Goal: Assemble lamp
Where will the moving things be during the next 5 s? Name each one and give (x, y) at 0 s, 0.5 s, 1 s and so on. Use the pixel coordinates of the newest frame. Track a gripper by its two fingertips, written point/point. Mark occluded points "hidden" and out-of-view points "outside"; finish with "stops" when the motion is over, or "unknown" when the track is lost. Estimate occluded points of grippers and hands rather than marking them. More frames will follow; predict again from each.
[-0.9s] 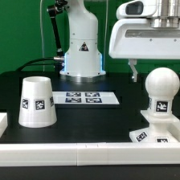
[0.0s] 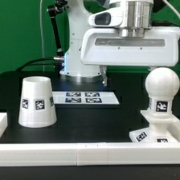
white lamp shade: (38, 103) (38, 103) (38, 103) (38, 103) (38, 103) (38, 102) (39, 99) (39, 99) (69, 97) (80, 80) (103, 69)
gripper: (110, 87)/(143, 87) (92, 86)/(125, 87) (49, 74)/(81, 75) (39, 73)/(71, 74) (40, 81)/(71, 82) (43, 88)/(66, 89) (52, 90)/(57, 90) (54, 90)/(55, 90) (84, 86)/(86, 86) (97, 68)/(99, 68) (116, 57)/(118, 56)

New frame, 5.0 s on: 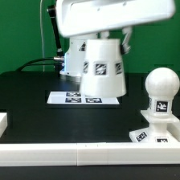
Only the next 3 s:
white lamp shade: (103, 69) (133, 45) (155, 44) (156, 57) (151, 74) (142, 87) (128, 96)
white lamp base with bulb: (160, 110) (160, 110) (157, 110) (150, 110) (148, 110) (139, 110) (127, 111)
gripper: (116, 57)/(118, 56) (151, 22)/(153, 21) (176, 25)/(178, 24) (178, 43)/outside (170, 57)/(173, 57) (162, 72)/(168, 71) (140, 66)/(177, 63)

